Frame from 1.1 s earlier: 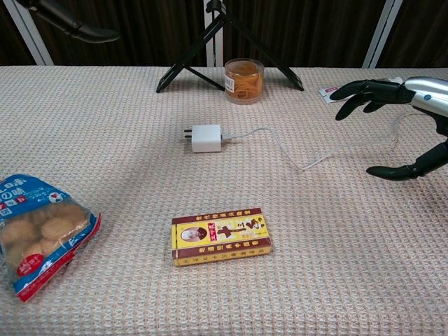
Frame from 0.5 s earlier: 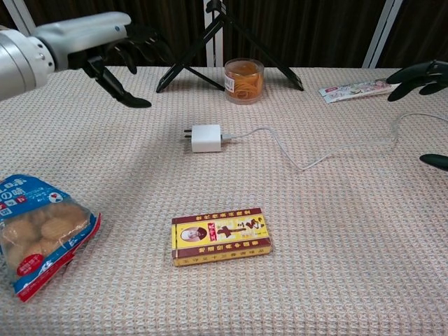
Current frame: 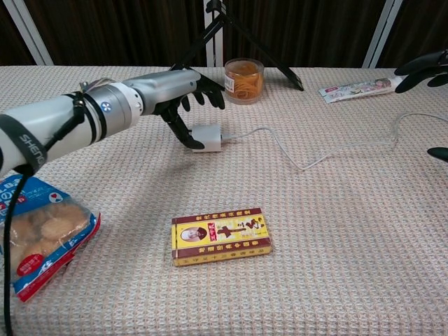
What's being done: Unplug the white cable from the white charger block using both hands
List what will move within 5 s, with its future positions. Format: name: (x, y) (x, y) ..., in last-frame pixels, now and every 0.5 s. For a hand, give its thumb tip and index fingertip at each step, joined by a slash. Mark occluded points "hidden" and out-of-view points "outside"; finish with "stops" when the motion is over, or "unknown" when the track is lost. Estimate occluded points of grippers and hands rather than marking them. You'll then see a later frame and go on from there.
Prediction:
white charger block: (206, 138) (205, 133) (205, 130) (206, 130) (206, 123) (202, 98) (203, 80) (212, 73) (214, 71) (197, 78) (159, 100)
white cable: (330, 153) (330, 153) (330, 153) (330, 153) (329, 153) (320, 145) (317, 137) (320, 137) (321, 137) (326, 141) (332, 147)
left robot hand: (203, 147)/(223, 108) (198, 142)/(212, 110) (196, 139)/(206, 112) (204, 141)/(211, 119) (207, 133)/(208, 112) (204, 107)/(199, 87) (205, 90)/(200, 68) (214, 84)/(209, 62) (216, 81)/(211, 60) (199, 88)/(193, 66) (158, 106)/(160, 81)
right robot hand: (428, 151)/(396, 92) (437, 153)/(407, 93) (441, 155)/(411, 95) (441, 157)/(412, 98) (430, 146)/(405, 94) (335, 93)/(321, 62) (260, 75)/(251, 57) (244, 74)/(240, 64) (238, 75)/(237, 65) (249, 74)/(250, 66) (262, 82)/(261, 74)

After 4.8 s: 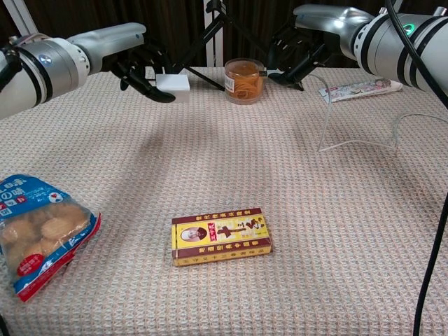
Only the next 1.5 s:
white charger block: (173, 88) (138, 117) stops
left robot hand: (174, 98)/(169, 76) (133, 119)/(145, 89) (62, 88)/(73, 50) outside
right robot hand: (269, 76)/(271, 68) (253, 92)/(246, 83) (302, 66)/(296, 43) outside

